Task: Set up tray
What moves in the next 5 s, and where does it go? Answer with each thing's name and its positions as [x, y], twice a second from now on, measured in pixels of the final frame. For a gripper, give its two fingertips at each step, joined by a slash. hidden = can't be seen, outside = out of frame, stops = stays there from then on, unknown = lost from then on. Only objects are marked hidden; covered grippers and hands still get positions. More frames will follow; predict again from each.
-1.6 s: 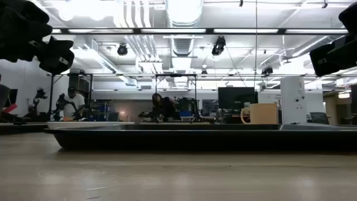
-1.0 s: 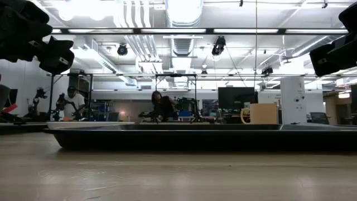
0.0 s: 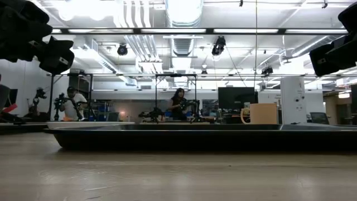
peach mug: [262, 115] [262, 115] [262, 115] [262, 115] [262, 115] [262, 115] [262, 115] [263, 115] [264, 115] [265, 104] [253, 52]
robot's left gripper: [72, 47]/[56, 35] [72, 47]/[56, 35] [81, 51]/[69, 41] [85, 38]/[73, 25] outside outside outside outside outside outside outside
robot's right gripper: [328, 58]/[326, 59] [325, 46]/[324, 47] [312, 21]/[311, 23] [302, 30]/[301, 32] outside [268, 32]/[270, 32] [266, 75]/[271, 76] [259, 99]/[263, 99] [262, 105]/[266, 105] [269, 106]/[269, 106] [252, 22]/[252, 22]

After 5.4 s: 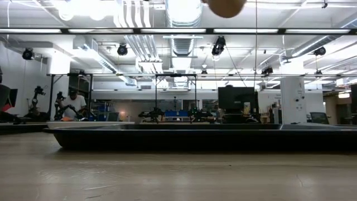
peach mug: [225, 1] [202, 0] [192, 0] [189, 2] [181, 25] [152, 77] [145, 93] [138, 110] [142, 113] stops
robot's left gripper: outside outside outside outside [158, 11]/[159, 9] [135, 59]/[136, 58] [115, 84]/[115, 84] [126, 96]/[127, 95] [131, 99]/[135, 97] [118, 85]/[122, 82] [85, 85]/[87, 85]

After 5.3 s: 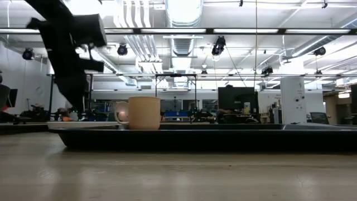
white plate: [90, 126] [90, 123] [90, 115] [97, 91] [140, 85] [183, 79] [205, 82] [213, 90] [210, 108] [208, 122] [209, 126]
robot's left gripper: [83, 109]/[85, 111] [83, 129]/[83, 132] [86, 124]/[86, 124] [104, 78]/[104, 78] [142, 41]/[142, 41] [203, 30]/[203, 30] [205, 62]/[205, 62] [219, 54]/[219, 54] [212, 87]/[212, 87] [206, 94]/[206, 94] [180, 48]/[178, 46]

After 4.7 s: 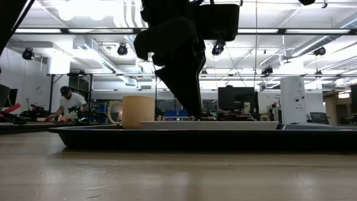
dark grey bowl: [1, 99] [1, 99] [1, 99] [1, 99] [1, 99] [2, 99] [50, 87] [166, 59] [201, 95] [207, 104] [208, 106]
robot's left gripper: [204, 92]/[203, 92] [131, 33]/[124, 29] [51, 35]/[40, 30] outside outside outside [18, 53]/[18, 53] [166, 48]/[166, 48] [190, 87]/[190, 87] [197, 98]/[198, 97] [201, 71]/[205, 65]
robot's right gripper: outside outside outside outside outside outside outside outside outside outside [300, 61]/[297, 73]

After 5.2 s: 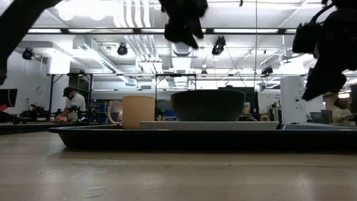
white plate: [209, 126] [209, 126] [199, 126] [193, 126] stops
dark grey bowl: [208, 106] [208, 106] [200, 107] [196, 107] stops
robot's left gripper: [196, 42]/[200, 34] outside outside outside outside outside stops
robot's right gripper: [306, 91]/[304, 100] [284, 122]/[285, 127] [264, 126]/[267, 130] [285, 86]/[292, 90] [314, 86]/[326, 86] outside/[356, 98] outside outside outside outside outside

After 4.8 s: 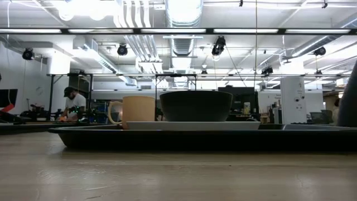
folded grey cloth napkin: [351, 102] hidden hidden hidden [354, 46] [344, 74] [329, 95] [313, 116] [307, 124] stops
robot's left gripper: outside outside outside outside outside [282, 12]/[285, 3] [268, 11]/[269, 1] outside outside outside outside
robot's right gripper: outside outside outside outside outside outside outside [332, 6]/[328, 20] [265, 72]/[285, 75] [232, 92]/[257, 93] [237, 108]/[259, 107]

